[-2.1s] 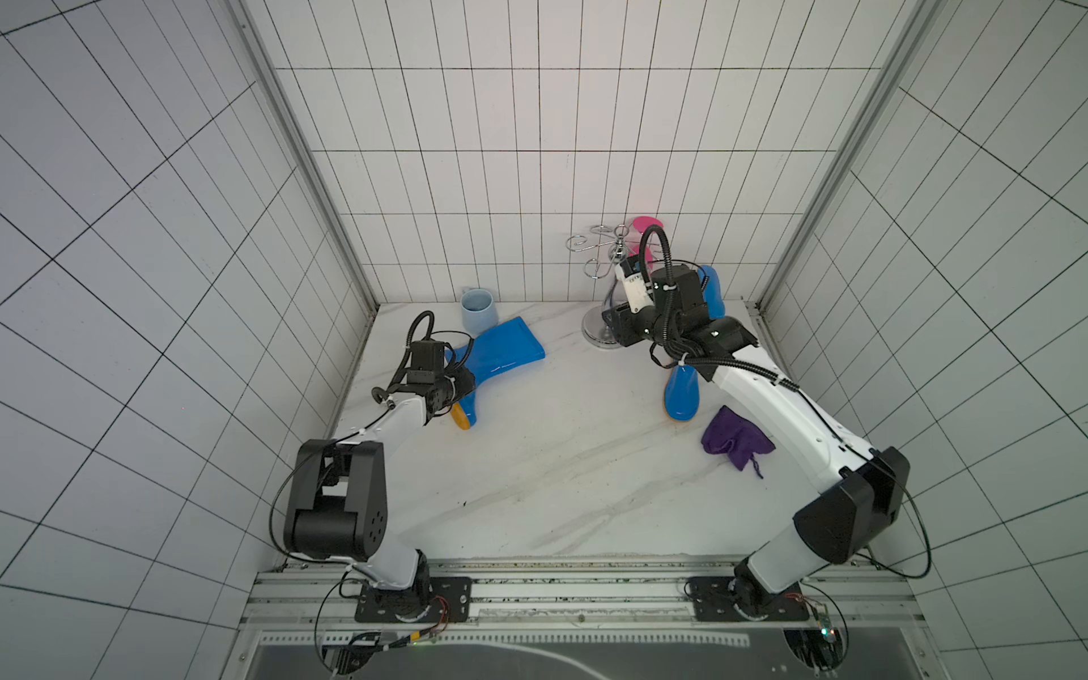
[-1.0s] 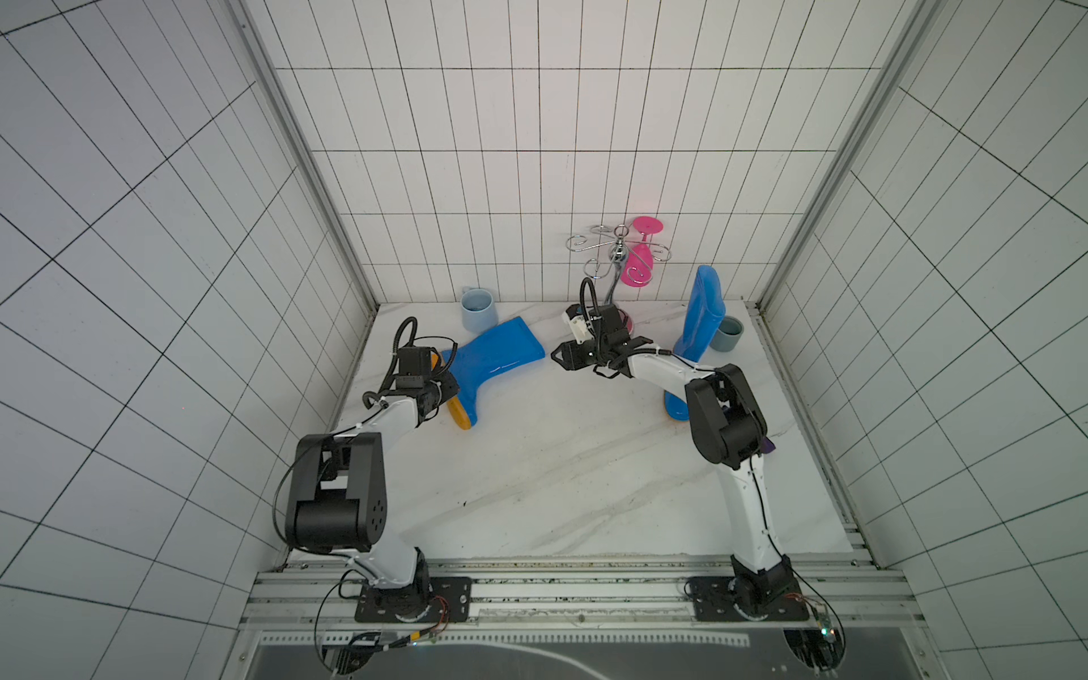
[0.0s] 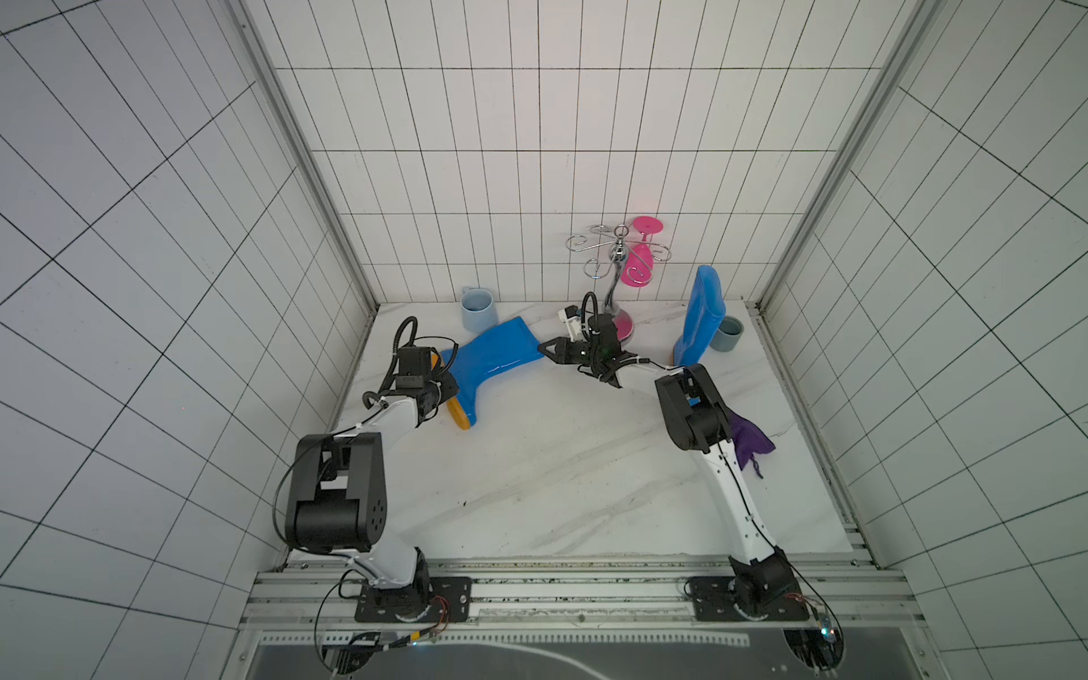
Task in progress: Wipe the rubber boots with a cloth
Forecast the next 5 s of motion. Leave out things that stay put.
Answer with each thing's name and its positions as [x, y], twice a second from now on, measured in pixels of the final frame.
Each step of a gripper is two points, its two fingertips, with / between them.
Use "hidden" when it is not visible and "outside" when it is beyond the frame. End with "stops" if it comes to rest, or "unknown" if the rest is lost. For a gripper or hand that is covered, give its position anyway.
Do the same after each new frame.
blue rubber boot with orange sole: [486, 362] [491, 376] [520, 398] [561, 414] [580, 422] [583, 422] [585, 422] [588, 423] stops
robot's left gripper: [440, 389]/[451, 381] [436, 397]/[447, 389] [464, 416]/[475, 410] [493, 427]/[503, 422] [507, 437]/[518, 433] [518, 435]/[529, 430] [524, 420]/[535, 416] [530, 407]/[540, 403] [528, 396]/[537, 391] [544, 366]/[552, 362] [562, 370]/[569, 366]
robot's right gripper: [539, 346]/[541, 346] [549, 371]/[549, 371] [581, 391]/[582, 391] [621, 398]/[622, 398] [646, 416]/[647, 416] [649, 418]/[650, 418] [651, 424]/[652, 424] [655, 431]/[659, 430] [656, 425]/[671, 426] [636, 418]/[648, 419] [591, 467]/[602, 466]

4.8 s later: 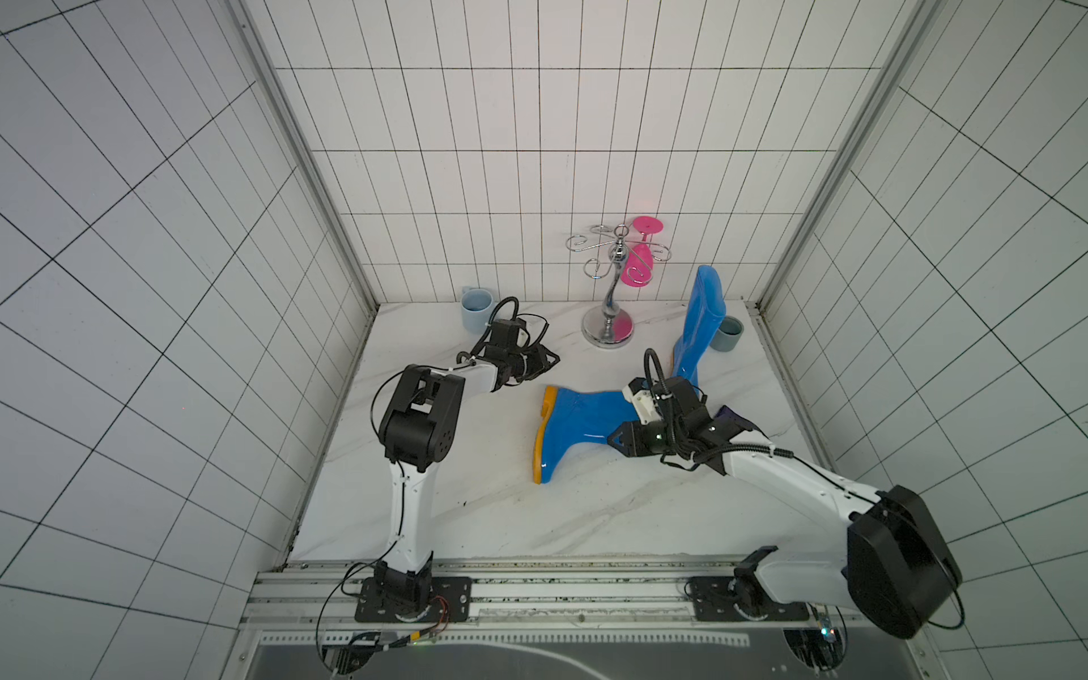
blue rubber boot with orange sole: [588, 423] [595, 432] [598, 446] [595, 461] [597, 459] [603, 452] [609, 445] [599, 466] [585, 472] [572, 459] [560, 443]
robot's left gripper: [552, 364]/[560, 359] [567, 373]/[574, 370] [556, 415]/[563, 412] [550, 429]/[557, 427] [549, 430]/[556, 428] [551, 436]/[559, 435] [568, 434]/[577, 433] [577, 478]/[587, 479] [623, 536]/[631, 539] [598, 523]/[607, 525] [564, 489]/[574, 489]
robot's right gripper: [608, 440]/[620, 440] [573, 483]/[585, 480] [560, 507]/[572, 502] [552, 571]/[562, 563] [571, 553]/[583, 549] [618, 516]/[632, 516] [640, 506]/[654, 507] [652, 478]/[666, 478] [629, 377]/[642, 377] [636, 385]/[650, 384] [638, 400]/[651, 400]

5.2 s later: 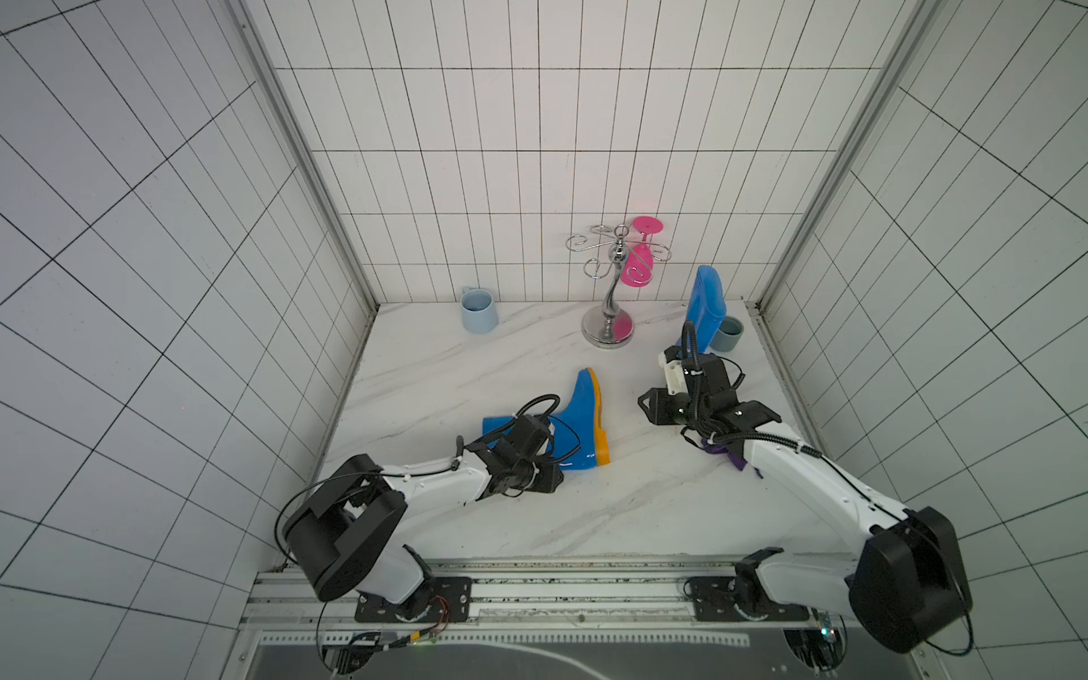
robot's left gripper: [552, 478]/[563, 478] [500, 427]/[514, 425] [479, 447]/[490, 441] [485, 440]/[496, 434] [487, 434]/[496, 430] [497, 430]/[503, 427] [507, 425]/[516, 421] [497, 437]/[507, 434] [506, 437]/[508, 436] stops
robot's right gripper: [638, 401]/[652, 401] [635, 404]/[650, 404] [616, 414]/[632, 413] [605, 418]/[619, 418] [592, 410]/[605, 409] [596, 404]/[601, 404] [601, 401]/[606, 400] [599, 404]/[607, 403] [599, 404]/[607, 403] [635, 389]/[647, 389] [707, 415]/[734, 427]

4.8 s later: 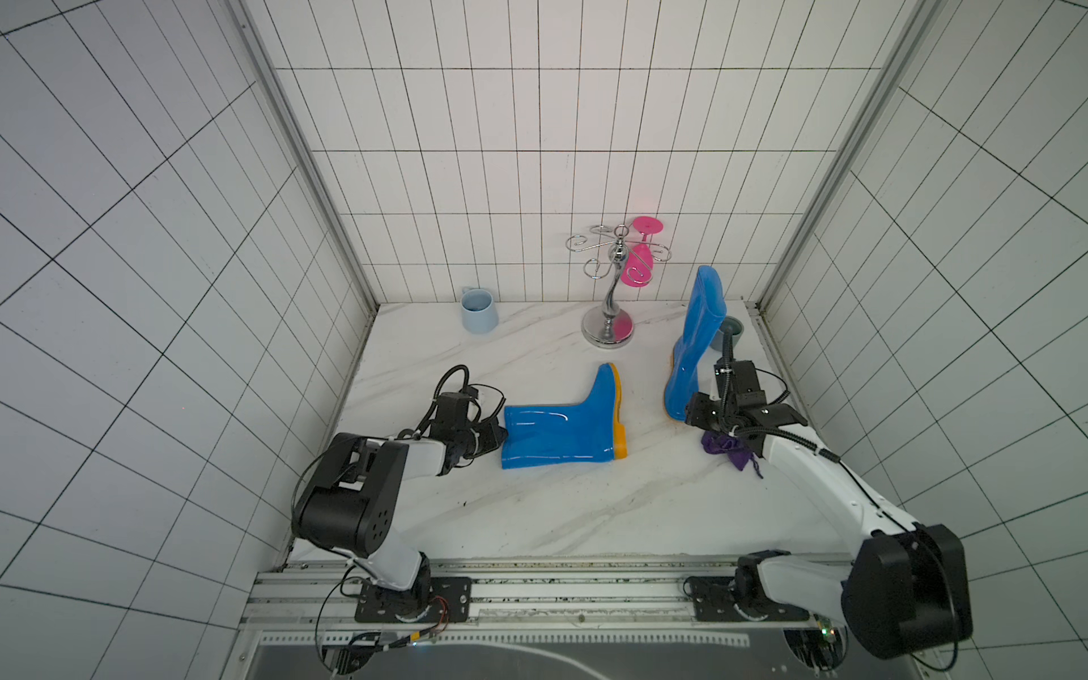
purple cloth: [736, 439] [736, 439] [733, 439] [711, 418] [639, 409] [561, 409] [525, 418] [525, 426] [565, 429] [580, 433] [558, 432]
robot's right gripper: [685, 408]/[706, 415] [716, 420]/[756, 443] [716, 428]/[743, 443] [724, 421]/[727, 422] [643, 413]/[645, 413] [562, 416]/[565, 415] [523, 420]/[526, 419] [525, 433]/[527, 432] [572, 437]/[575, 436] [623, 425]/[626, 424] [553, 444]/[555, 442]

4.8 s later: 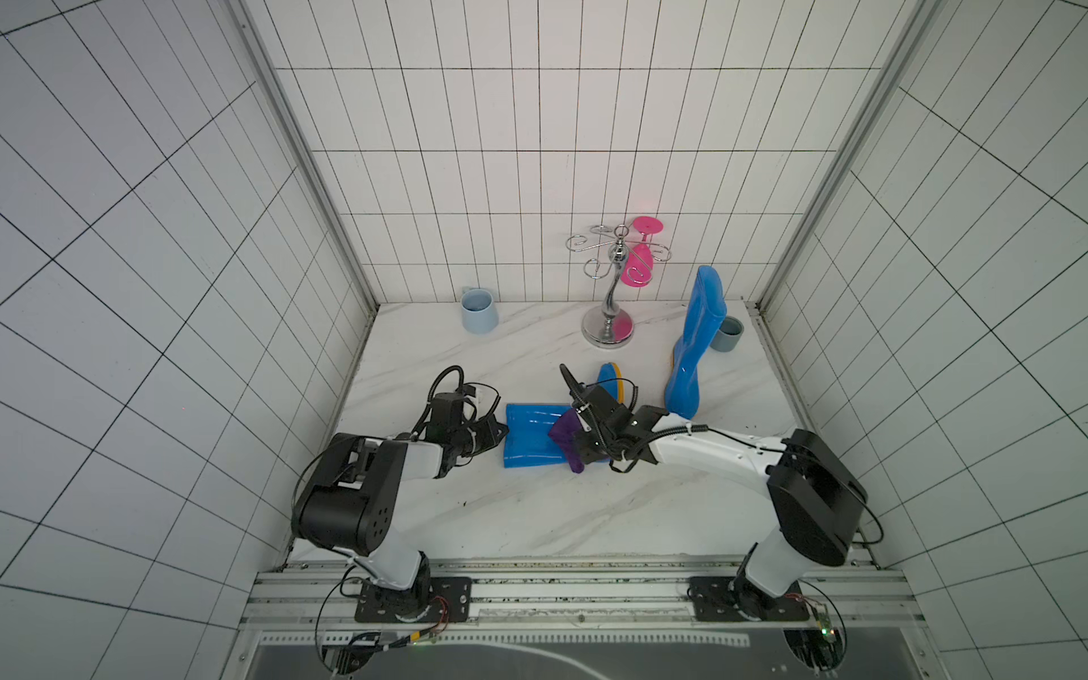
purple cloth: [571, 437] [538, 424] [540, 413] [594, 405] [585, 430] [562, 452] [543, 456] [569, 455] [603, 451] [616, 445] [614, 435]
robot's right gripper: [582, 442]/[585, 440] [522, 423]/[525, 422] [550, 400]/[553, 399] [609, 410]/[612, 409] [621, 417]/[624, 416] [556, 457]/[558, 456] [534, 461]/[536, 459] [578, 460]/[581, 459] [627, 452]/[630, 451] [628, 452]/[631, 452] [626, 439]/[629, 438]

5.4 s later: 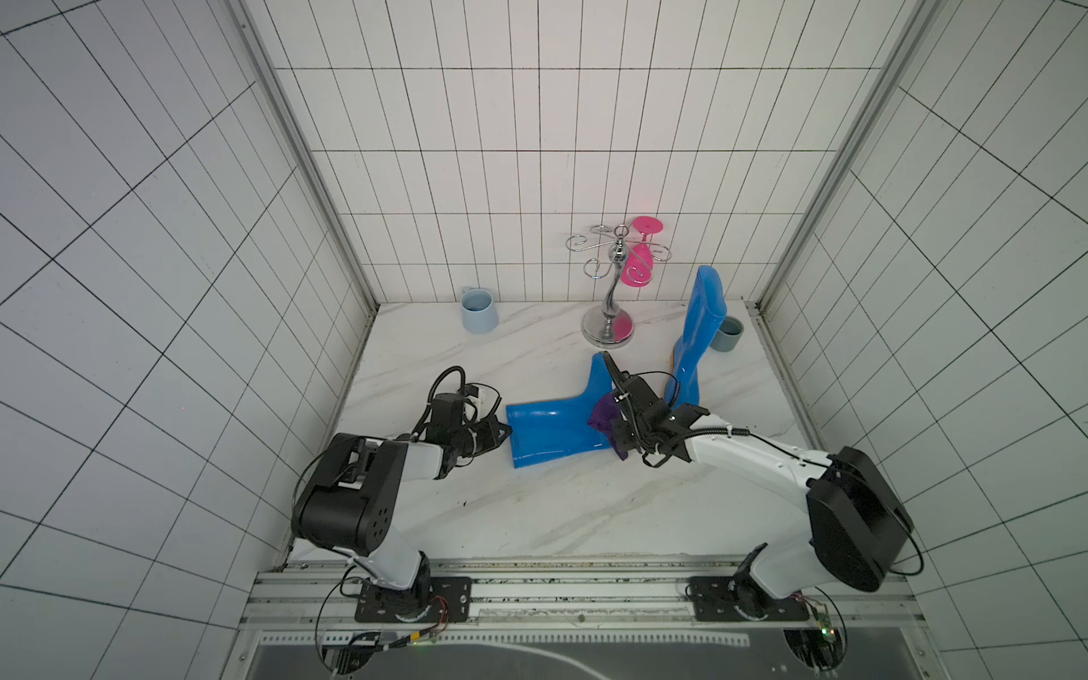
purple cloth: [610, 420] [604, 403] [597, 383] [592, 369] [595, 384] [599, 410] [618, 419] [659, 420] [699, 438] [704, 460] [707, 464]
robot's right gripper: [624, 427]/[627, 426] [617, 406]/[620, 405] [606, 375]/[609, 374] [601, 370]/[604, 369] [615, 381]/[617, 380] [608, 416]/[611, 415] [616, 447]/[618, 446] [680, 417]/[684, 418] [704, 444]/[707, 445] [700, 453]/[719, 464] [684, 430]/[708, 436]

